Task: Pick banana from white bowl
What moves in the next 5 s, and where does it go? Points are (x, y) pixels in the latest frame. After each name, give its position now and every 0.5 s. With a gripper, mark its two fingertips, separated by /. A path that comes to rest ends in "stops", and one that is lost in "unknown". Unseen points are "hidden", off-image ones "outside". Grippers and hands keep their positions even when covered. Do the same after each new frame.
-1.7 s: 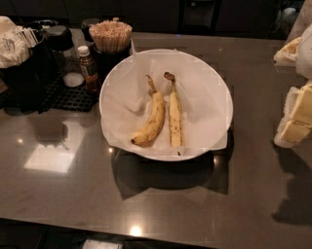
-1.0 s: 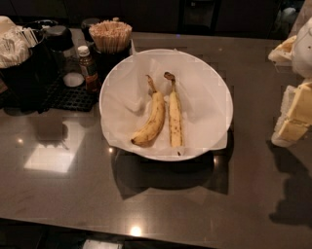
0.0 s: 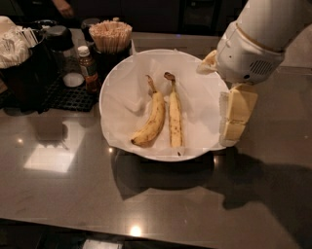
robot gripper with yellow fingers: (227, 143)/(198, 70) (215, 141)/(195, 76) (213, 139)/(195, 76) (206, 129)/(196, 91) (206, 131)/(196, 91) (210, 137)/(195, 82) (208, 137)/(197, 78) (200, 130)/(199, 76) (186, 115)/(199, 70) (174, 106)/(199, 66) (168, 108)/(196, 68)

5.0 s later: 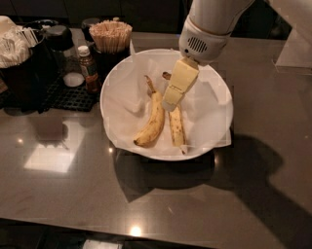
robot gripper with yellow fingers: (168, 108)/(196, 68) (163, 115)/(195, 73) (159, 121)/(194, 78) (155, 126)/(193, 82) (154, 127)/(191, 87) (150, 128)/(190, 93) (147, 128)/(189, 99) (145, 129)/(190, 104) (152, 131)/(192, 108) (163, 131)/(191, 113) (174, 127)/(184, 120)

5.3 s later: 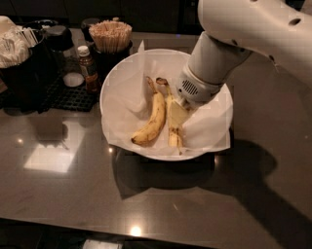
banana with dark bruise: (174, 117) (174, 117) (174, 117) (175, 117) (176, 117) (177, 115) (177, 114) (177, 113) (176, 112) (171, 115) (165, 118)
curved yellow banana: (155, 119) (155, 119) (155, 119) (155, 119) (156, 118) (156, 122) (157, 125) (158, 127) (159, 129) (155, 131) (151, 134)
white paper liner: (166, 106) (166, 106) (166, 106) (163, 106) (162, 106) (163, 109) (164, 112) (165, 113) (165, 114) (161, 115) (157, 115)
white bowl: (166, 105) (166, 105) (166, 105) (166, 105) (166, 105) (166, 105) (166, 105) (166, 105) (166, 105) (163, 106) (159, 107)
robot gripper with yellow fingers: (173, 127)/(183, 120) (166, 132)/(184, 119) (154, 142)/(193, 112) (150, 145)/(191, 115) (158, 143)/(186, 123) (171, 132)/(190, 118) (183, 121)/(193, 114) (185, 116)/(191, 109) (186, 112)/(190, 105) (181, 115)/(183, 106) (176, 117)/(176, 107)

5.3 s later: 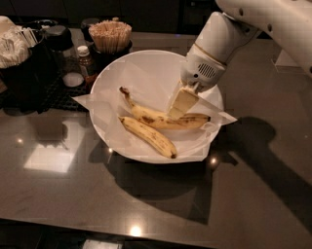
banana with dark bruise: (161, 120) (163, 121) (165, 123) stops
robot gripper with yellow fingers: (172, 118)/(172, 107) (172, 122)/(172, 105) (171, 125)/(172, 103) (173, 128)/(174, 98) (177, 129)/(180, 87) (182, 132)/(185, 75) (176, 128)/(176, 81) (168, 122)/(166, 100) (169, 128)/(168, 112) (166, 139)/(171, 116) (166, 141)/(172, 117)

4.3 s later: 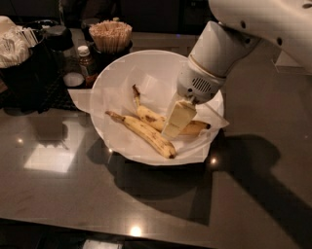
robot gripper with yellow fingers: (167, 138)/(171, 116) (166, 140)/(171, 116) (166, 141)/(172, 117) (168, 139)/(173, 119) (171, 135)/(174, 120) (172, 134)/(174, 120) (173, 134)/(175, 120) (174, 135)/(176, 120) (174, 136)/(178, 120) (174, 139)/(180, 121) (175, 141)/(183, 123)

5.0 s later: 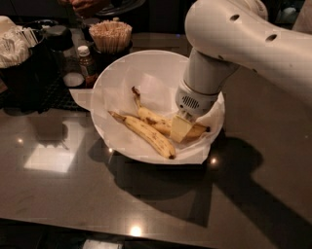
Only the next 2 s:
banana with dark bruise: (167, 125) (169, 120) (170, 110) (170, 96) (172, 80)
robot gripper with yellow fingers: (175, 141)/(183, 123) (179, 137)/(187, 119) (181, 128)/(188, 109) (183, 118)/(189, 96) (190, 107)/(196, 82)

